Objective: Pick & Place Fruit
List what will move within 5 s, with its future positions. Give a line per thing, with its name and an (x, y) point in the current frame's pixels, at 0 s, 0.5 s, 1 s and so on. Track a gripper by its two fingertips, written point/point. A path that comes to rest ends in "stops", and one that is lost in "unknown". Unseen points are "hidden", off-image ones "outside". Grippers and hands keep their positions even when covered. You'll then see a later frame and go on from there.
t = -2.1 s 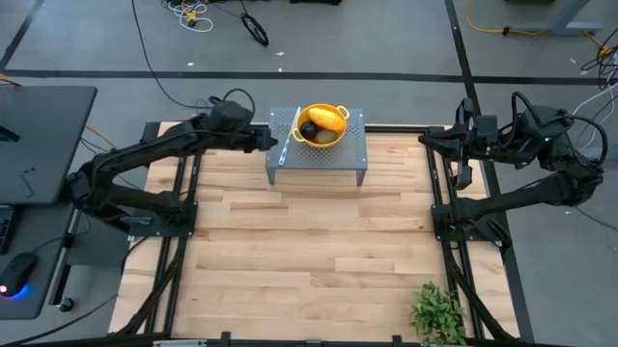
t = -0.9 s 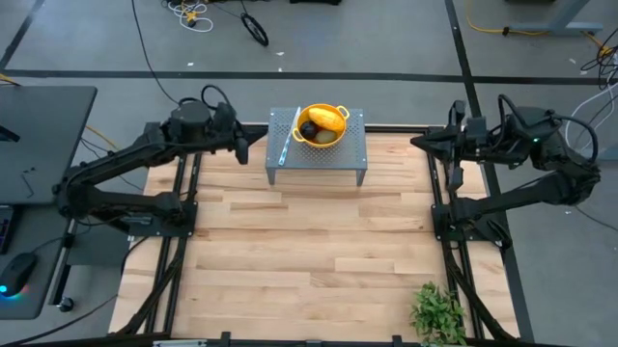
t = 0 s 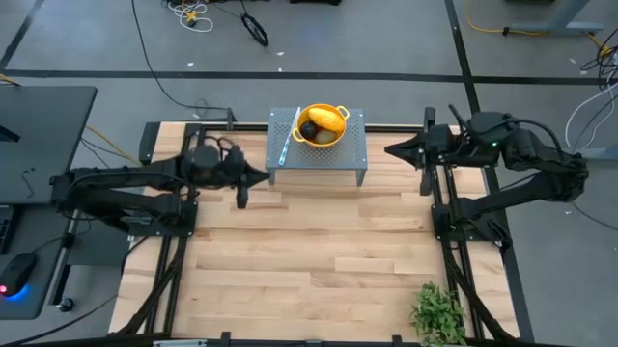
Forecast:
robot's left gripper: (270, 175)/(270, 175) (260, 199)/(260, 199) stops
robot's right gripper: (386, 149)/(386, 149) (373, 154)/(373, 154) (366, 157)/(366, 157) (377, 158)/(377, 158) (406, 158)/(406, 158) (447, 147)/(447, 147) (481, 142)/(481, 142) (509, 139)/(509, 139) (531, 137)/(531, 137) stops

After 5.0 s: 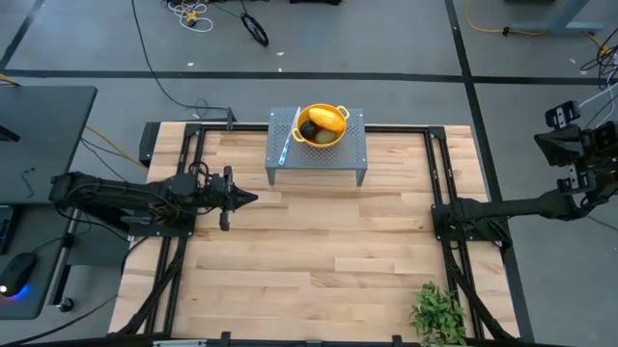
robot's left gripper: (258, 197)/(258, 197) (257, 202)/(257, 202) (247, 205)/(247, 205) (244, 207)/(244, 207) (241, 206)/(241, 206) (241, 212)/(241, 212) stops
robot's right gripper: (533, 137)/(533, 137) (533, 137)/(533, 137) (533, 137)/(533, 137) (533, 137)/(533, 137) (533, 137)/(533, 137) (533, 137)/(533, 137) (532, 137)/(532, 137) (532, 137)/(532, 137) (532, 137)/(532, 137) (533, 136)/(533, 136) (513, 146)/(513, 146)

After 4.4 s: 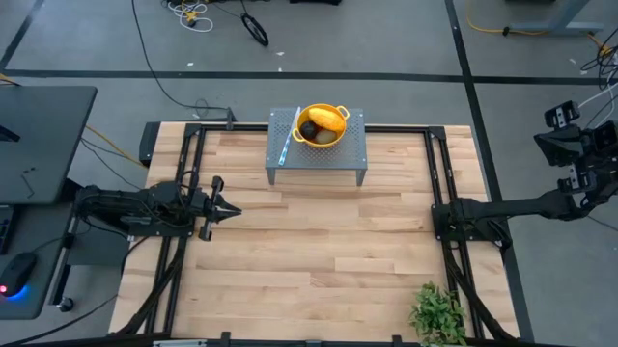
robot's right gripper: (532, 137)/(532, 137) (519, 143)/(519, 143) (479, 160)/(479, 160) (430, 183)/(430, 183) (399, 199)/(399, 199) (388, 199)/(388, 199) stops

